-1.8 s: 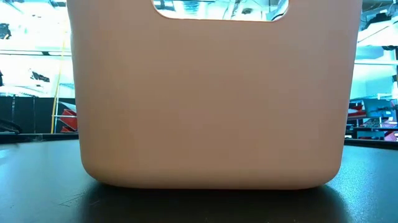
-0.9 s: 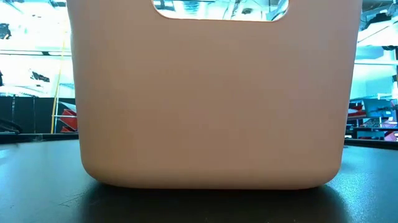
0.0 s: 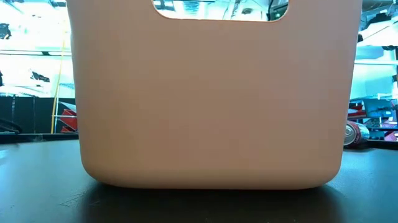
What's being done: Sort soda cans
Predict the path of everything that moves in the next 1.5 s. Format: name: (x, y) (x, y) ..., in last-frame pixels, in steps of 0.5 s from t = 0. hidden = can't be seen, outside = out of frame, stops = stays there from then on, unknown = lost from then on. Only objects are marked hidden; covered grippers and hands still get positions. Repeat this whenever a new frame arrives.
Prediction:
red soda can: (353, 134) (357, 134) (361, 134) (364, 134)

